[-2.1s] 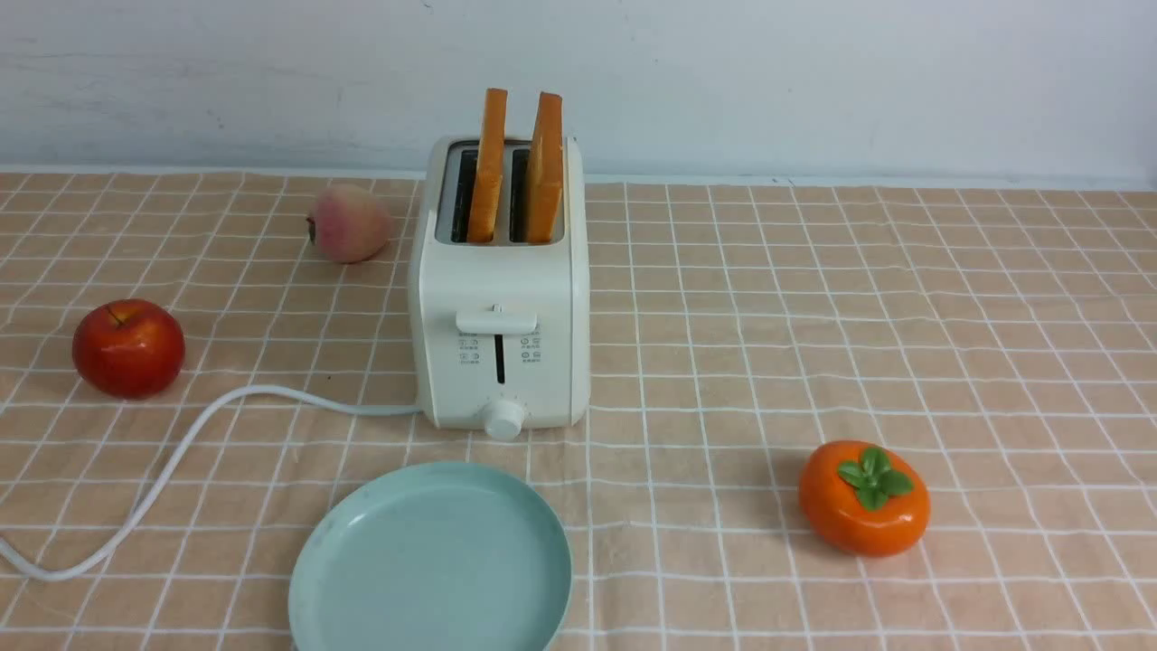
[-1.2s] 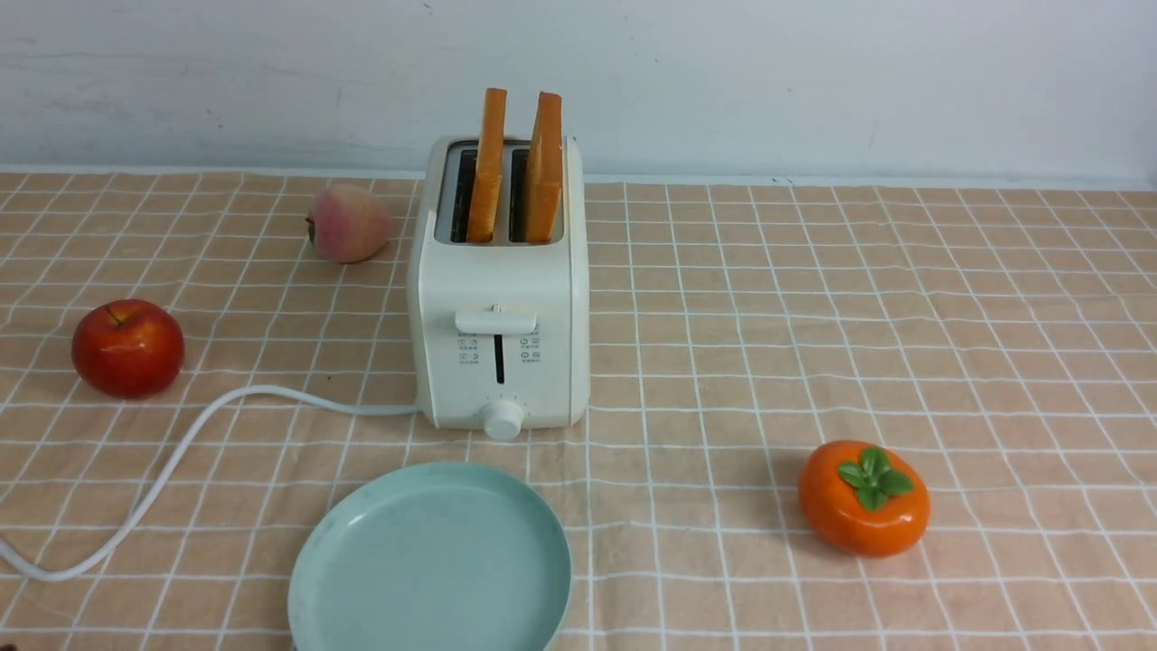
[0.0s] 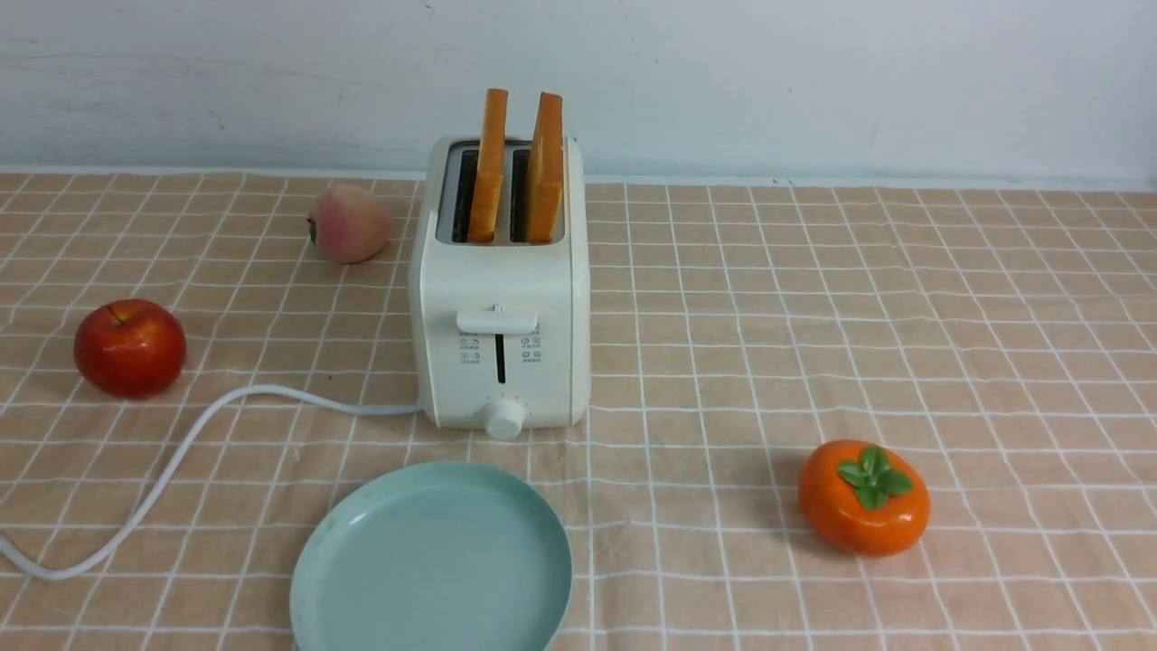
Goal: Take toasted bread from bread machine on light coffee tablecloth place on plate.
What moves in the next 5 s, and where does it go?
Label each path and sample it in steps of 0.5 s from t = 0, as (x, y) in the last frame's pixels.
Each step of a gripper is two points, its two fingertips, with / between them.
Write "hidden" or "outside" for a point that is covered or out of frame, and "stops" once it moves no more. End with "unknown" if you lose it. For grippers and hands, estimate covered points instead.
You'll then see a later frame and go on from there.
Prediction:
toasted bread slice: (488, 172) (488, 172) (488, 172) (483, 173) (467, 249) (448, 375) (453, 472) (473, 518) (430, 543) (344, 557) (462, 520)
robot's left gripper: outside (204, 224)/(204, 224) (462, 153)/(477, 151) (469, 152)/(514, 147) (446, 24)/(451, 23) (279, 103)/(287, 103) (450, 440)/(455, 439) (434, 511)/(438, 509) (380, 614)/(428, 608) (272, 595)/(303, 591) (394, 557)/(408, 556)

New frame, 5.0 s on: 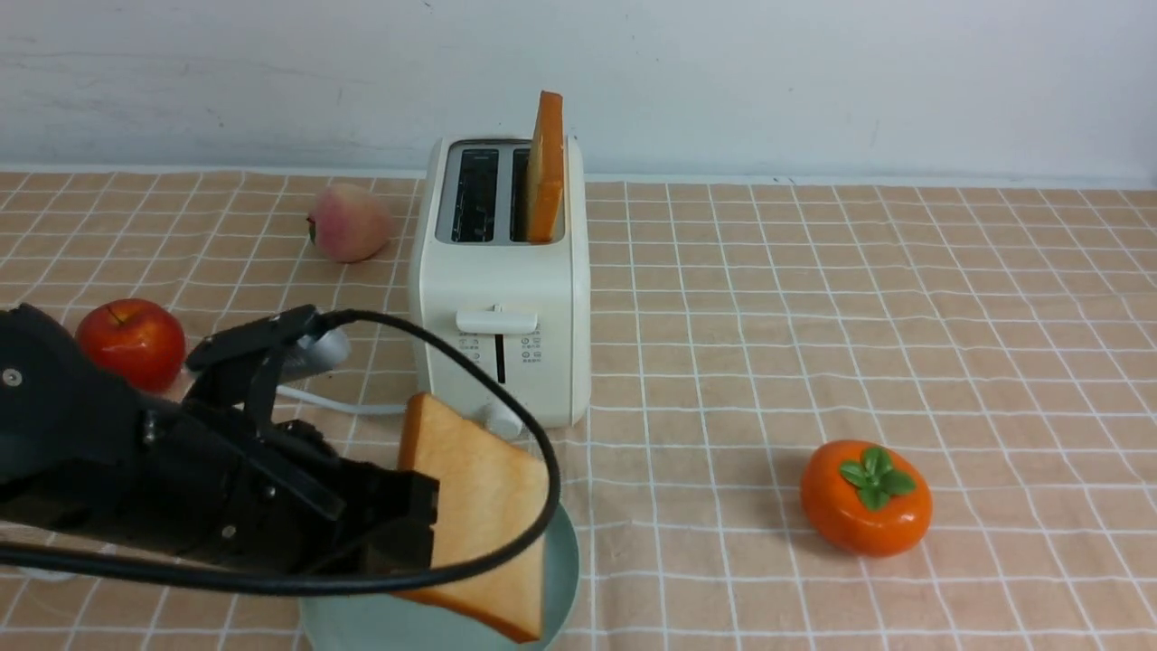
toasted bread slice: (470, 517) (470, 540) (462, 562) (450, 579) stops
toasted bread slice: (546, 174) (546, 174) (546, 174) (546, 174) (546, 174) (546, 174) (599, 96) (603, 338) (488, 509) (471, 538) (486, 546)
robot's left gripper: (405, 552)/(418, 550) (423, 581)/(436, 579) (352, 611)/(421, 618) (247, 602)/(247, 602) outside outside outside outside outside outside outside
robot's right gripper: outside outside outside (1151, 409)/outside (709, 240)/(732, 241) (511, 192)/(586, 200) (599, 105)/(616, 104) (679, 162)/(697, 162) (466, 533)/(481, 533) (496, 525)/(552, 515) (796, 403)/(846, 391)

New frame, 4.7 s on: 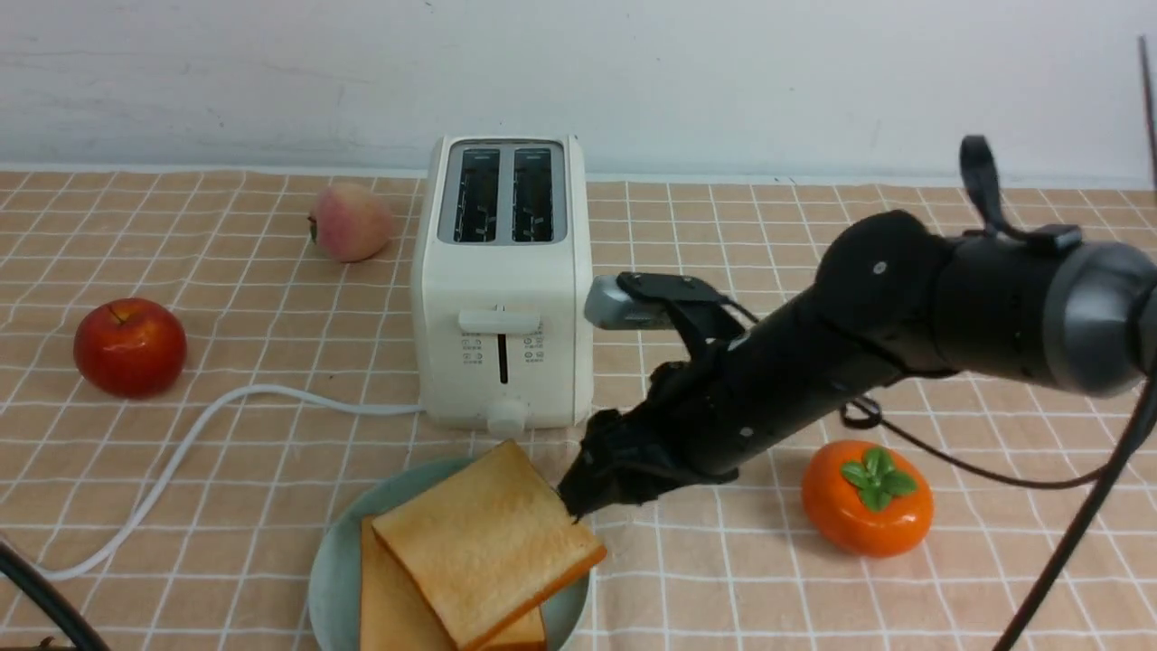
robot's left gripper: outside (67, 598)/(67, 598) (84, 500)/(84, 500) (86, 485)/(86, 485) (85, 502)/(88, 502) (21, 588)/(26, 588) outside stops
robot's right gripper: (558, 504)/(615, 490) (1009, 311)/(1033, 306) outside outside outside outside outside outside outside outside outside

